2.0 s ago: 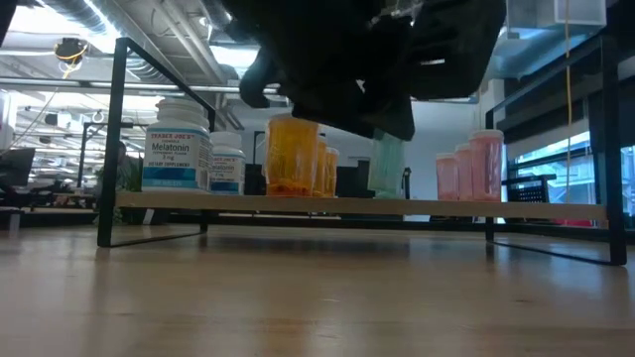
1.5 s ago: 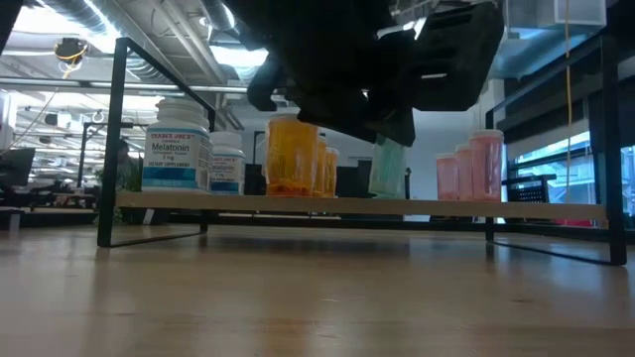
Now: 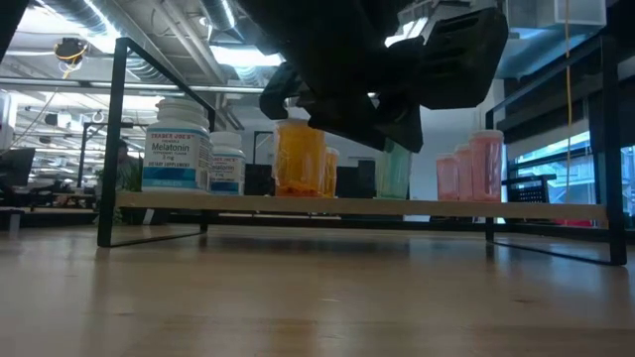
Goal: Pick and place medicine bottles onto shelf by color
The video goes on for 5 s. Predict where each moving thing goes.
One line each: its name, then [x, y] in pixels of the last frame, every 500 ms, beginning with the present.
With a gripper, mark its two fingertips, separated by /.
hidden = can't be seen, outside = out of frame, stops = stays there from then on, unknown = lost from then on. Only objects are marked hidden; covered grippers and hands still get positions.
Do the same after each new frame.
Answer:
orange pill bottle: [300, 158] [300, 158] [301, 158] [310, 159] [316, 160] [316, 160] [316, 160] [308, 160] stops
robot's left gripper: [393, 152]/[414, 153] [392, 160]/[416, 163] [391, 161]/[416, 165] [398, 167]/[422, 168] [399, 174]/[423, 175] [398, 174]/[423, 175] [398, 174]/[423, 174] [388, 175]/[412, 176] [386, 175]/[418, 175] [394, 153]/[441, 150] [411, 66]/[461, 57]

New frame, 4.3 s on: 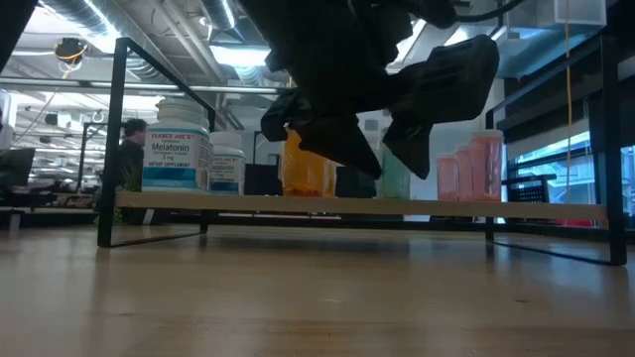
robot's left gripper: [382, 173]/[425, 172] [411, 110]/[461, 103] [411, 31]/[463, 18] [434, 18]/outside outside outside outside outside outside stops
robot's right gripper: outside outside outside outside outside outside outside outside [630, 134]/[597, 150] [608, 202]/[584, 202] [606, 202]/[586, 203]

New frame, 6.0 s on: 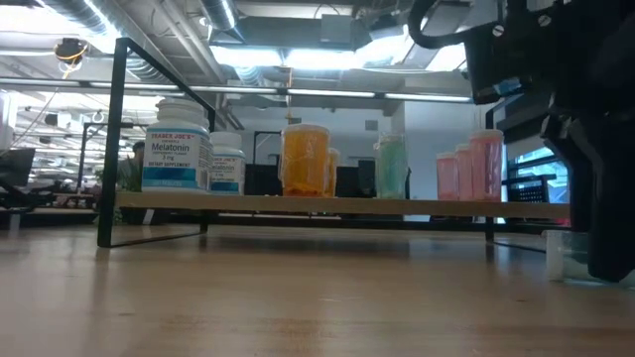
green bottle with white pills: [609, 260] [606, 258] [572, 242] [485, 151] [405, 59] [397, 50] [394, 41] stops
robot's left gripper: outside outside outside outside [279, 44]/outside [300, 10]/outside [327, 19]/outside [326, 16]/outside [333, 8]/outside [341, 2]/outside [340, 1]/outside
robot's right gripper: [615, 267]/[595, 253] [607, 285]/[584, 267] [554, 260]/[533, 244] [442, 158]/[423, 154] [356, 19]/[343, 41] [349, 8]/[338, 33] outside/[334, 20] outside/[334, 20] outside/[335, 21] outside/[325, 20] outside/[325, 20]

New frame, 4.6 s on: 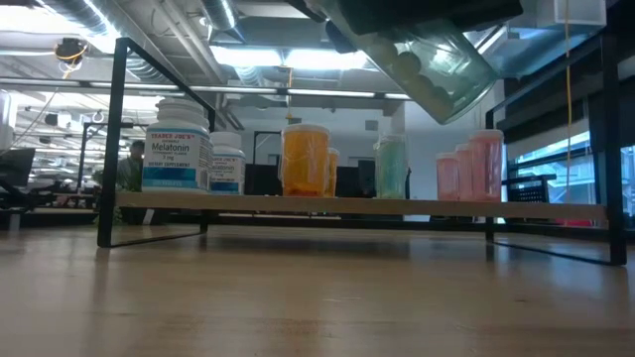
green bottle with white pills: [397, 35] [394, 40] [394, 43] [394, 44] [406, 36] [392, 35] [365, 14] [376, 1] [334, 61] [294, 146] [305, 176]
robot's left gripper: [341, 1]/outside [340, 1]/outside [337, 3]/outside [337, 3]/outside outside [327, 6]/outside outside outside [325, 33]/[330, 11] [255, 125]/[255, 115] [291, 139]/[297, 130]
robot's right gripper: outside/[325, 19] outside/[324, 21] [329, 2]/[316, 30] [333, 1]/[318, 30] [338, 3]/[312, 43] outside/[376, 32] outside/[504, 24] outside outside outside outside

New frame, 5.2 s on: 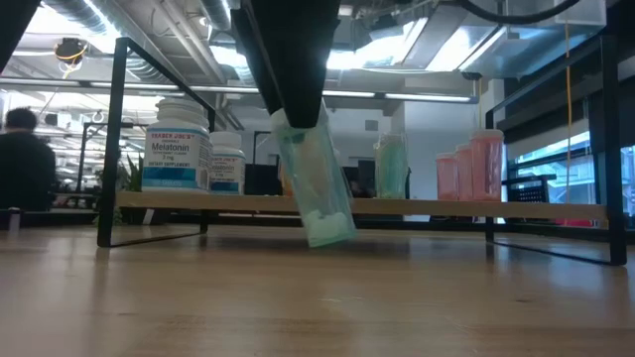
green bottle with white pills: [313, 176] [308, 187] [303, 199] [298, 206] [301, 209] [300, 218] stops
robot's left gripper: [291, 140]/[298, 131] [294, 141]/[302, 132] [299, 155]/[309, 149] [282, 168]/[291, 163] [281, 169]/[295, 163] [282, 170]/[304, 163] [290, 124]/[315, 108] outside outside outside outside

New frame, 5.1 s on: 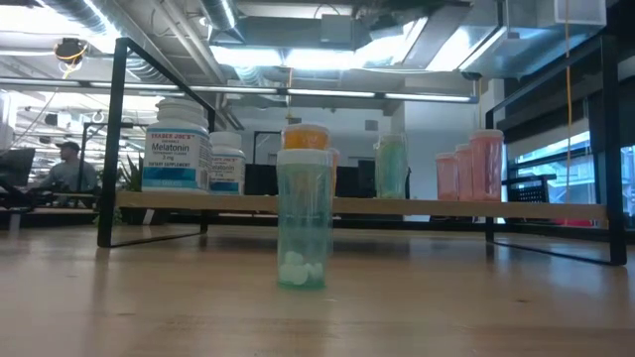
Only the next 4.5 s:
green bottle with white pills: [304, 219] [304, 219] [304, 219] [304, 219] [304, 219] [305, 219] [306, 219] [312, 205] [341, 142] [396, 67]
robot's right gripper: outside [347, 92]/[321, 111] [335, 112]/[310, 130] [310, 132]/[287, 146] [309, 139]/[286, 151] [296, 170]/[275, 174] [289, 188]/[274, 188] [286, 183]/[275, 185] [333, 115]/[318, 125] [390, 32]/[375, 45]

